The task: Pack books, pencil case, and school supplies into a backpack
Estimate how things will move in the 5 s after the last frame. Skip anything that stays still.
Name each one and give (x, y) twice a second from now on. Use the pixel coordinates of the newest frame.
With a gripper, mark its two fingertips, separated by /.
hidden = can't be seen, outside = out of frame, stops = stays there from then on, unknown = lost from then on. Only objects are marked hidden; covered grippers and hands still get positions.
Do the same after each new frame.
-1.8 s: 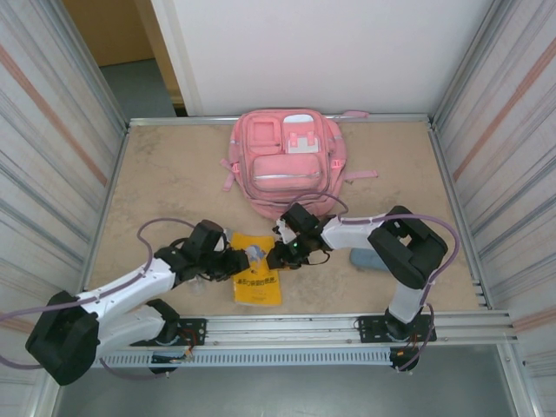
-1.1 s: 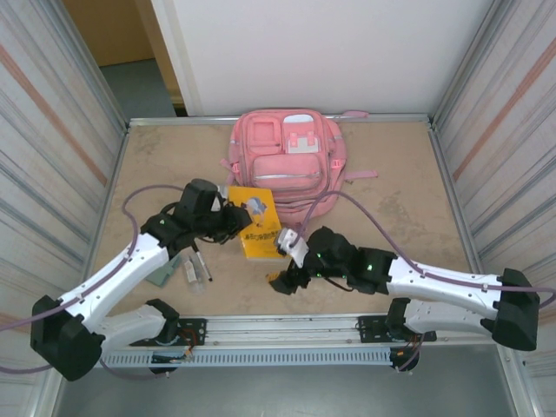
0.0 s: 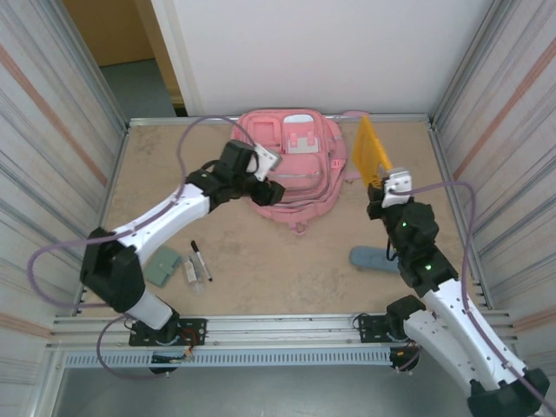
yellow book: (370, 154) (361, 171) (325, 205) (291, 215) hidden hidden hidden hidden hidden hidden hidden
pink backpack: (288, 165) (288, 163) (288, 166) (289, 178) (290, 183) (291, 183) (291, 181) (292, 180) (291, 180) (291, 181) (279, 178)
robot's left gripper: (270, 180)/(283, 189) (282, 173)/(288, 189) (287, 168)/(288, 168) (285, 146)/(285, 146) (286, 147)/(287, 148) (284, 148)/(284, 149) (287, 152)/(287, 153) (279, 174)/(289, 185) (229, 189)/(242, 185) (246, 192)/(246, 192) (253, 218)/(253, 218)
robot's right gripper: (375, 175)/(380, 174) (373, 181)/(377, 181) (339, 217)/(342, 214) (314, 220)/(314, 215) (305, 184)/(305, 180) (290, 169)/(290, 160) (286, 217)/(287, 185) (300, 242)/(309, 206) (314, 201)/(340, 203) (320, 207)/(340, 211) (331, 156)/(351, 162)

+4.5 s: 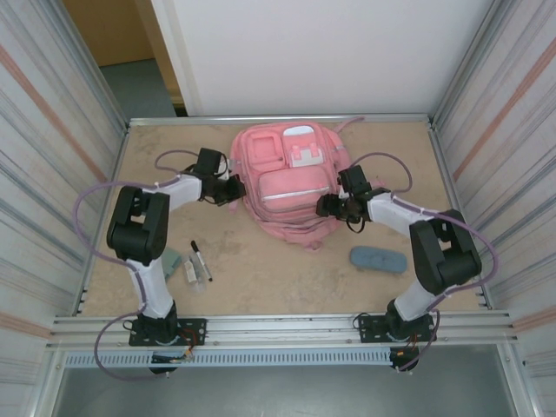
pink backpack: (291, 181) (279, 178) (267, 174) stops
robot's left gripper: (246, 192)/(246, 192) (253, 218)/(253, 218) (238, 217)/(250, 211) (243, 215)/(253, 210) (252, 203)/(253, 203) (254, 204)/(255, 203) (253, 201)/(254, 200) (244, 197)/(245, 197) (238, 219)/(251, 212) (248, 223)/(248, 222) (226, 209)/(227, 209)
robot's right gripper: (321, 206)/(340, 211) (331, 156)/(352, 162) (283, 216)/(306, 211) (262, 241)/(284, 233) (262, 237)/(284, 229) (256, 226)/(275, 221) (267, 217)/(269, 216) (268, 222)/(269, 222) (270, 230)/(271, 230) (261, 236)/(261, 236) (302, 216)/(303, 215)

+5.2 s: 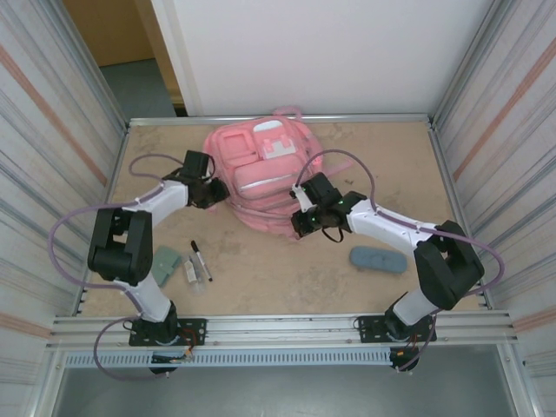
pink backpack: (265, 174) (270, 180) (276, 186) stops
robot's left gripper: (220, 195)/(226, 192) (232, 226)/(246, 219) (239, 226)/(240, 226) (227, 216)/(228, 216) (236, 220)/(247, 218) (284, 199)/(297, 210) (286, 206)/(286, 207) (285, 197)/(285, 198) (284, 194)/(284, 195) stops
robot's right gripper: (293, 221)/(294, 221) (260, 239)/(261, 239) (264, 240)/(264, 240) (326, 214)/(328, 214) (338, 199)/(349, 199) (352, 185)/(369, 189) (339, 189)/(354, 192) (319, 193)/(329, 185) (319, 196)/(324, 186) (317, 191)/(317, 190) (307, 198)/(307, 197)

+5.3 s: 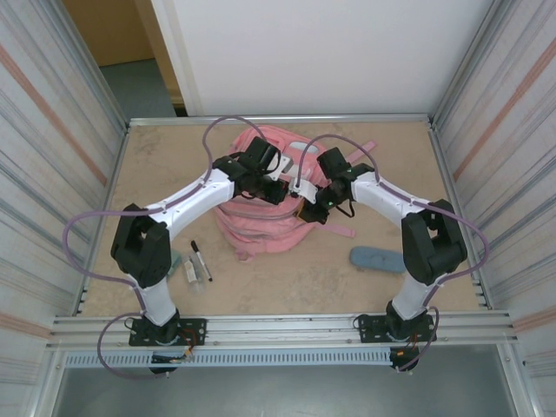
robot's left gripper: (283, 192)/(284, 192) (288, 187)/(288, 187) (288, 188)/(288, 188) (288, 189)/(288, 189) (289, 189)/(289, 189) (286, 189)/(286, 189) (289, 185)/(290, 185) (288, 184)/(289, 184) (286, 182)/(291, 183) (263, 210)/(273, 211) (259, 213)/(271, 214)
robot's right gripper: (296, 214)/(297, 213) (295, 233)/(300, 227) (295, 220)/(304, 215) (291, 217)/(294, 215) (281, 224)/(282, 223) (265, 227)/(269, 225) (287, 223)/(301, 218) (295, 195)/(308, 201) (292, 191)/(293, 192) (287, 187)/(288, 188) (286, 186)/(286, 187)

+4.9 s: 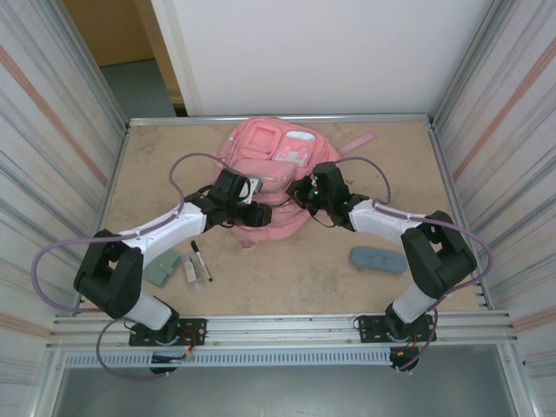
pink backpack: (277, 179) (276, 179) (275, 179) (276, 178) (278, 181) (277, 183) (281, 180) (289, 179) stops
robot's left gripper: (260, 214)/(271, 215) (262, 211)/(272, 213) (269, 210)/(269, 210) (251, 207)/(251, 207) (272, 213)/(272, 213) (287, 210)/(287, 210) (249, 208)/(249, 208) (219, 194)/(219, 194) (245, 206)/(254, 209) (262, 211)/(266, 214) (252, 205)/(252, 205)
robot's right gripper: (286, 187)/(287, 188) (283, 187)/(284, 188) (282, 187)/(283, 188) (292, 186)/(293, 186) (313, 171)/(320, 181) (293, 191)/(298, 198) (312, 184)/(313, 185) (321, 176)/(321, 177) (316, 172)/(316, 173) stops

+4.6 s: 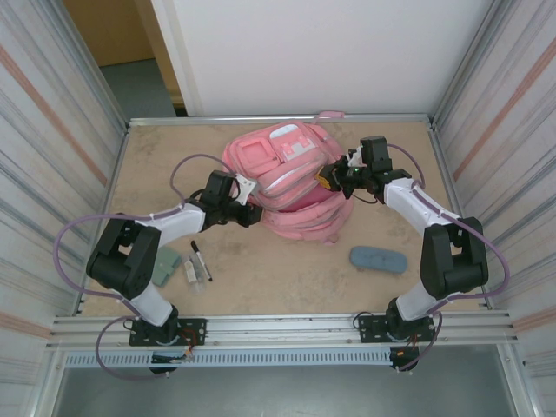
robot's left gripper: (261, 210)/(263, 211) (245, 201)/(245, 201) (255, 208)/(264, 215) (261, 210)/(262, 210) (243, 189)/(243, 189) (221, 186)/(233, 187) (261, 188)/(278, 215) (270, 179)/(273, 183) (269, 180)/(271, 182) (272, 179)/(274, 181) (274, 180)/(276, 182)
robot's right gripper: (316, 174)/(317, 175) (316, 176)/(317, 177) (316, 176)/(317, 176) (316, 176)/(317, 177) (315, 176)/(316, 177) (309, 179)/(309, 180) (305, 168)/(305, 168) (302, 170)/(304, 174) (347, 205)/(370, 224) (370, 244)/(388, 270) (368, 250)/(376, 270)

